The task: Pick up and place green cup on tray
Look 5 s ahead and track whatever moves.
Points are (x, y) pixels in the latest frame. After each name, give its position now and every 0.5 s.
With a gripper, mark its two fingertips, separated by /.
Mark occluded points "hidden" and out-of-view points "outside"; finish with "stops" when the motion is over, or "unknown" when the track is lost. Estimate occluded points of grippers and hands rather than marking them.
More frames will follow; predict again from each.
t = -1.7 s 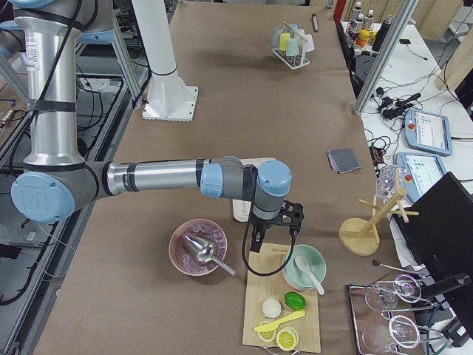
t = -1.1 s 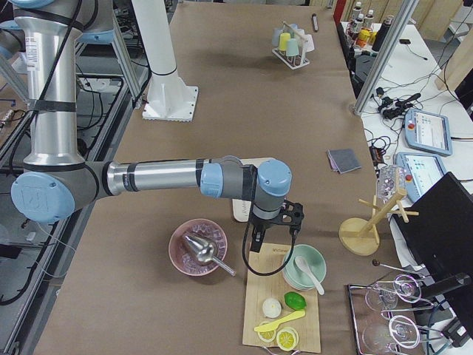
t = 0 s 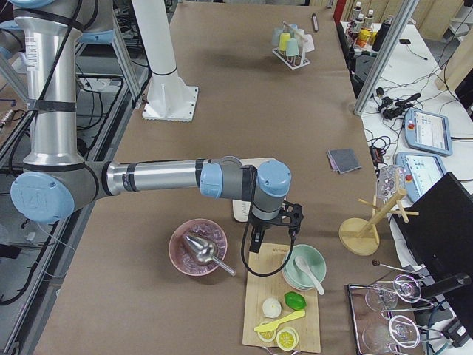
robot's left gripper: outside outside outside outside/(276, 4) (287, 8)/(277, 14) (290, 15)/(278, 23) (293, 15)/(281, 23) (296, 17)/(284, 26) (298, 20)/(285, 30) (302, 19)/(289, 30) (299, 28)/(287, 33)
robot's right gripper: (259, 223)/(254, 248) (261, 221)/(257, 246) (260, 224)/(257, 249) (265, 224)/(265, 247) (269, 207)/(269, 227) (267, 204)/(264, 224) (263, 206)/(261, 223) (261, 209)/(259, 223) (259, 211)/(258, 224) (256, 214)/(255, 227) (256, 218)/(255, 227)

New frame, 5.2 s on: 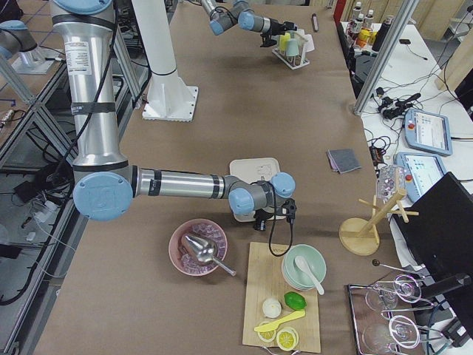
cream rectangular tray: (258, 188) (259, 168) (261, 147) (262, 127) (259, 117) (254, 108) (252, 102) stops
robot's left gripper: (297, 30)/(286, 34) (293, 35)/(284, 36) (292, 42)/(283, 41) (293, 46)/(284, 45) (296, 49)/(287, 48) (297, 48)/(288, 47) (297, 51)/(288, 49) (298, 51)/(289, 50) stops
robot's right gripper: (256, 219)/(256, 228) (257, 218)/(257, 221) (261, 198)/(261, 199) (260, 152)/(260, 153) (253, 125)/(253, 126) (250, 121)/(250, 122) (249, 119)/(249, 120) (248, 118)/(248, 118) (246, 117)/(246, 118) (248, 116)/(247, 122) (266, 132)/(265, 147)

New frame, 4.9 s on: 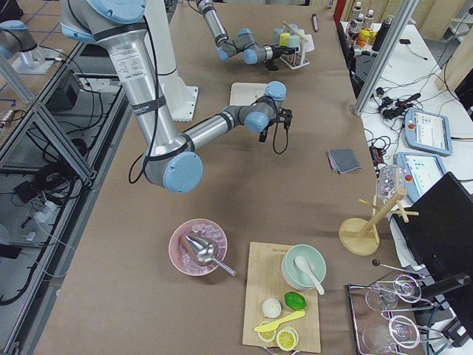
green cup: (293, 44) (293, 36) (292, 28) (291, 26) (289, 28) (285, 34) (272, 47) (260, 60) (249, 72) (251, 79) (252, 85)
robot's left gripper: (298, 50)/(292, 48) (297, 46)/(291, 44) (296, 39)/(290, 36) (296, 29)/(290, 27) (294, 27)/(290, 29) (289, 40)/(285, 45) (279, 54)/(272, 62) (264, 68)/(254, 74) (256, 76)/(244, 79) (258, 88)/(247, 88) (259, 91)/(248, 91)
robot's right gripper: (262, 127)/(260, 141) (283, 154)/(283, 169) (291, 193)/(292, 213) (273, 219)/(272, 244) (247, 243)/(243, 273) (237, 259)/(235, 290) (236, 260)/(235, 290) (246, 251)/(243, 280) (247, 246)/(244, 274) (248, 242)/(245, 270) (246, 242)/(243, 269)

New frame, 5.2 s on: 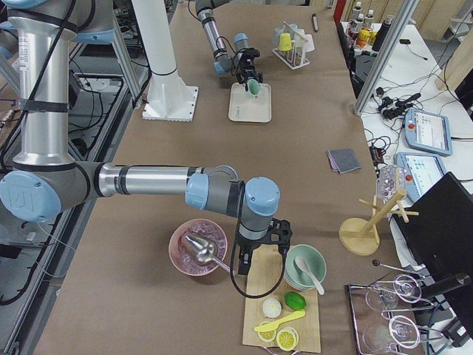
robot's left gripper: (259, 91)/(248, 92) (257, 94)/(247, 94) (258, 96)/(248, 97) (259, 97)/(249, 98) (261, 94)/(248, 96) (262, 91)/(247, 94) (261, 89)/(246, 91) (263, 89)/(248, 93) (272, 84)/(258, 91) (285, 68)/(273, 78) (292, 52)/(282, 64)

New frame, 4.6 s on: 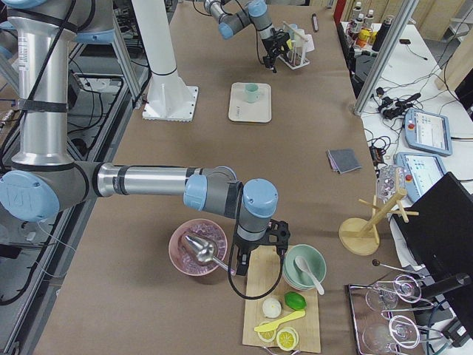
robot's left gripper: (287, 63)/(276, 74) (291, 51)/(281, 63) (292, 44)/(282, 52) (295, 18)/(287, 25) outside/(286, 6) outside outside outside outside stops

